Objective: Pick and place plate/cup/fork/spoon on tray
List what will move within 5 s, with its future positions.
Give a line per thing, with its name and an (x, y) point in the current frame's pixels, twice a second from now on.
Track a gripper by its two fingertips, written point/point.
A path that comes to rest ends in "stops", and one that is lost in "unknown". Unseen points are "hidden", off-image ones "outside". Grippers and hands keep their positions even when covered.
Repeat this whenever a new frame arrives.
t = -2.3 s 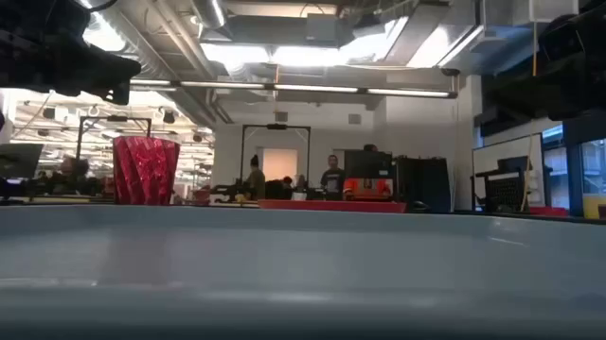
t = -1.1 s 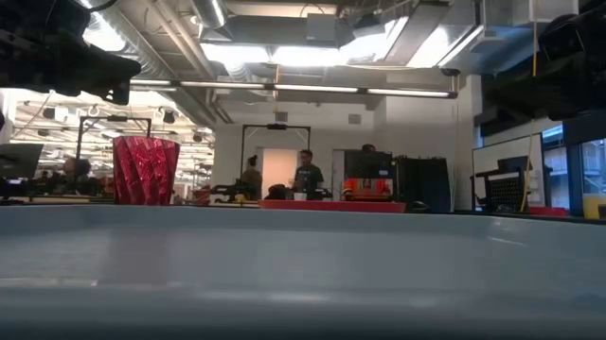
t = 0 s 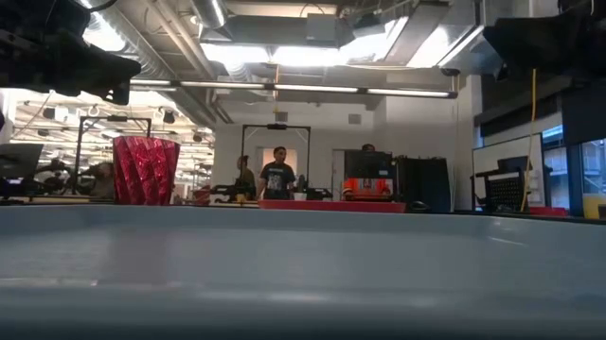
red plate: (331, 207) (331, 207) (331, 207) (331, 207) (331, 207) (331, 207) (331, 207) (329, 207) (327, 206) (331, 196) (341, 170)
robot's left gripper: (137, 68)/(137, 68) (137, 68)/(137, 68) (145, 50)/(145, 50) (145, 40)/(145, 40) (145, 40)/(145, 40) (148, 43)/(148, 43) stops
robot's right gripper: (488, 27)/(477, 33) (472, 27)/(467, 34) (431, 0)/(434, 6) (400, 56)/(406, 55) (397, 153)/(403, 154) (377, 185)/(384, 187) (372, 198)/(378, 199) (369, 199)/(375, 200) (364, 199)/(370, 200) (352, 194)/(353, 195) (350, 147)/(350, 147)

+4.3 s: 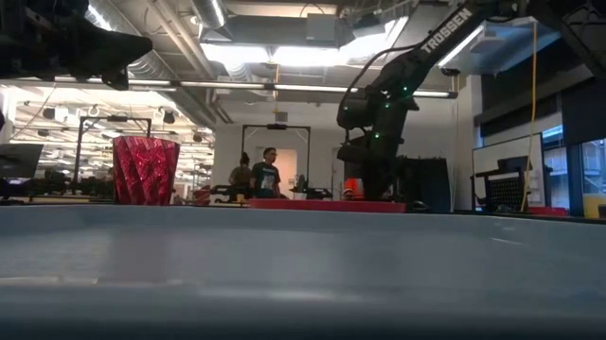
red plate: (327, 206) (337, 180) (347, 164) (357, 188) (367, 212) (268, 199) (260, 202) (266, 204) (274, 207) (271, 208) (286, 206)
robot's right gripper: (360, 201)/(361, 201) (339, 162)/(339, 162) (363, 134)/(363, 134) (372, 139)/(372, 139) (322, 142)/(322, 143) (281, 135)/(281, 137) (282, 137)/(282, 138) (284, 138)/(285, 140) (282, 140)/(283, 141) (291, 144)/(292, 145) (295, 149)/(297, 156)

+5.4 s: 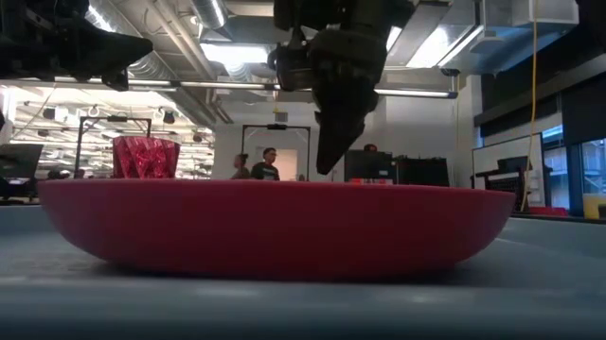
robot's right gripper: (314, 163)/(316, 168) (306, 162)/(306, 163) (374, 145)/(374, 145) (498, 133)/(498, 133) (597, 177)/(598, 177) outside outside outside outside outside outside

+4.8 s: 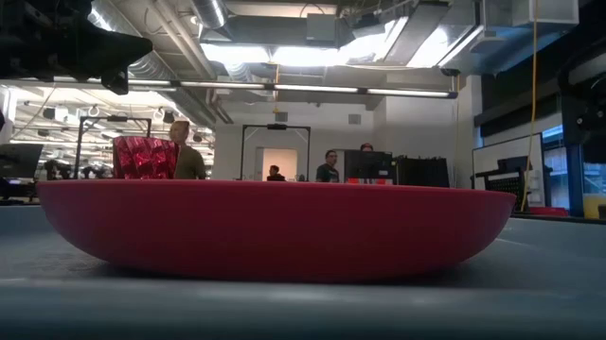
red plate: (276, 230) (276, 230) (276, 230) (276, 230) (282, 230) (298, 231) (311, 232) stops
metal spoon with white handle: hidden hidden hidden hidden (550, 157) (556, 205) (560, 244) stops
robot's right gripper: outside outside outside outside (514, 156)/(515, 156) (530, 235)/(532, 236) (532, 247)/(537, 248) (534, 247)/(539, 248) (529, 245)/(537, 247) (518, 232)/(539, 238) outside

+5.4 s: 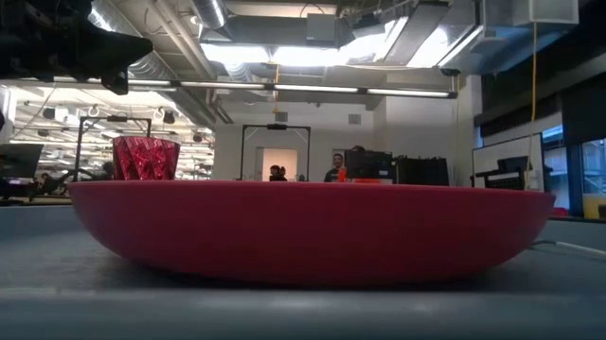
metal fork with tan handle: hidden hidden hidden hidden hidden hidden hidden (513, 174) (525, 203) (537, 233) (544, 250)
robot's right gripper: outside outside outside outside outside outside (517, 156)/(520, 157) (465, 180)/(468, 181) (470, 228)/(473, 229) (465, 227)/(475, 231) (454, 214)/(465, 217)

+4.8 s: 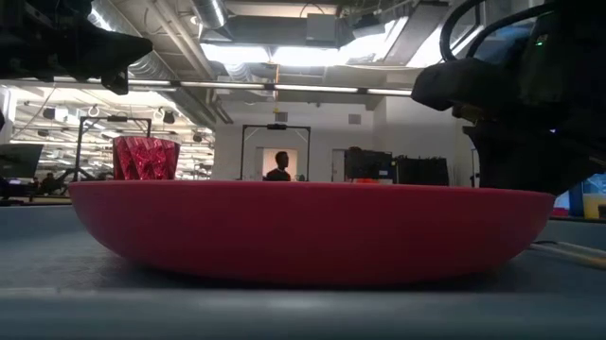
robot's right gripper: (461, 225)/(473, 229) (422, 168)/(431, 171) (388, 154)/(396, 155) (441, 93)/(446, 90) (454, 111)/(459, 110) (428, 123)/(427, 126) (476, 110)/(466, 113) (497, 123)/(487, 126) (514, 122)/(504, 125) (497, 96)/(488, 99) (495, 108)/(487, 111)

